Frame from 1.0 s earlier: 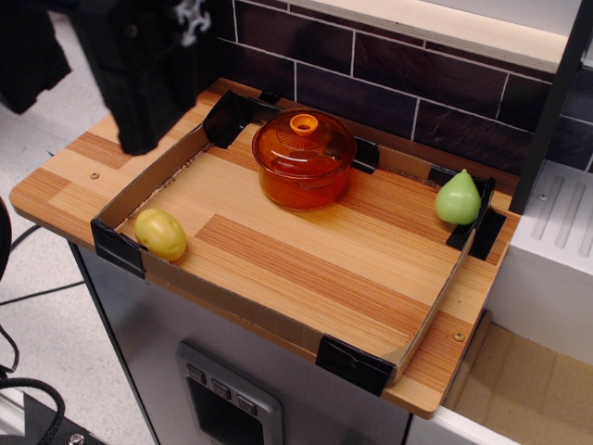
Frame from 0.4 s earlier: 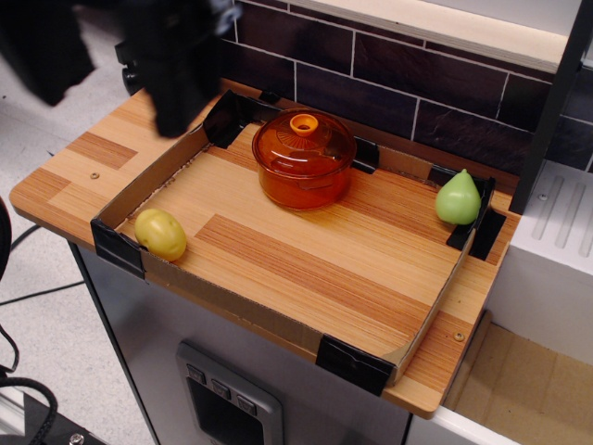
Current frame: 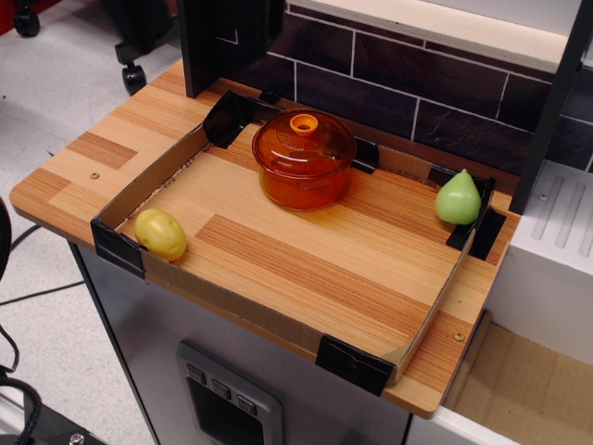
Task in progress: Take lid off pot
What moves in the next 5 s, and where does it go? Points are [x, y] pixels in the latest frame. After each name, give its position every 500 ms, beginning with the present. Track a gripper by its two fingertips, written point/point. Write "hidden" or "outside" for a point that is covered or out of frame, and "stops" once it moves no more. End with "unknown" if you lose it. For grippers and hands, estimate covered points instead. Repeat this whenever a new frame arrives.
orange transparent pot lid: [304, 143] [304, 143] [304, 143] [304, 143] [304, 143] [304, 143] [304, 143] [303, 142] [299, 138] [307, 123] [299, 213]
black robot gripper: [148, 48]/[252, 57] [177, 55]/[265, 63] [204, 63]/[282, 70] [232, 86]/[307, 94] [262, 114]/[335, 121] [266, 127]/[336, 133] [263, 135]/[333, 143] [272, 138]/[323, 144] [280, 135]/[316, 138] [281, 123]/[323, 126] [271, 210]/[314, 217]

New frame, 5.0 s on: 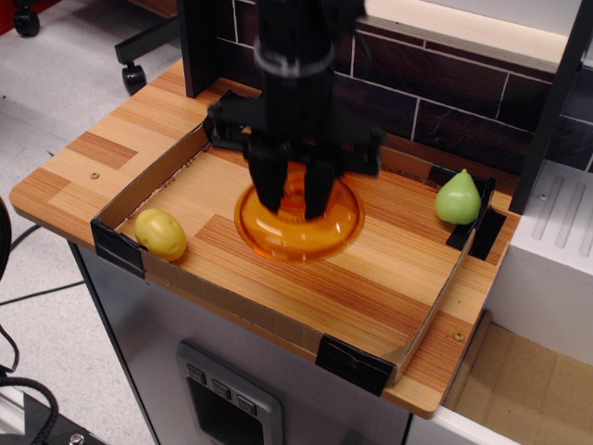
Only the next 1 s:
orange transparent pot lid: [299, 213] [315, 256] [320, 279]
black robot gripper: [271, 210]/[314, 217] [291, 253]/[333, 261] [280, 265]/[355, 284]

